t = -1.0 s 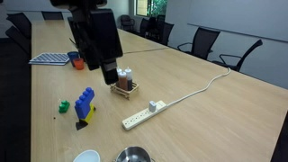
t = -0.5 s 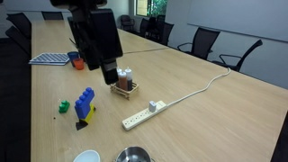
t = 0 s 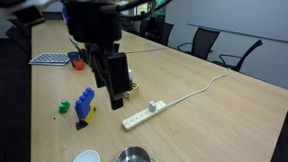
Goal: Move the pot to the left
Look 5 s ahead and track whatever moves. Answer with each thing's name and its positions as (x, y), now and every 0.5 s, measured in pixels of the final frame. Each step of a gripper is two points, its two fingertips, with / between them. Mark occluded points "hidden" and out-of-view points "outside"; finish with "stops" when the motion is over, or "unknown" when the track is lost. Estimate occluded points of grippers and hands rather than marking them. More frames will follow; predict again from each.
small steel pot: (134, 160) (134, 160) (134, 160) (134, 160) (134, 160) (134, 160) (134, 160) (134, 160) (134, 160) (140, 160) (145, 157)
gripper: (118, 105)/(102, 87) (121, 131)/(108, 109) (124, 132)/(110, 110) (124, 149)/(111, 128) (123, 159)/(110, 137) (122, 160)/(110, 139) (130, 160)/(118, 141) (136, 160)/(123, 144) (134, 159)/(128, 149) (137, 160)/(136, 158) (139, 156)/(138, 155)

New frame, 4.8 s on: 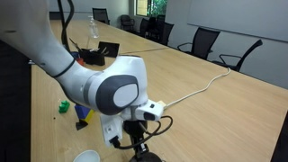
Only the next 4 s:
small steel pot: (146, 160) (142, 151) (135, 135) (126, 119) (121, 109) (119, 104) (120, 107) (120, 110) (120, 110)
gripper: (138, 160)/(138, 159) (136, 144)/(136, 143) (127, 122)/(126, 122) (116, 109)/(115, 109) (110, 103)/(109, 103) (109, 104)/(108, 104) (111, 105)/(109, 105) (114, 106)/(102, 106) (120, 99)/(101, 98)

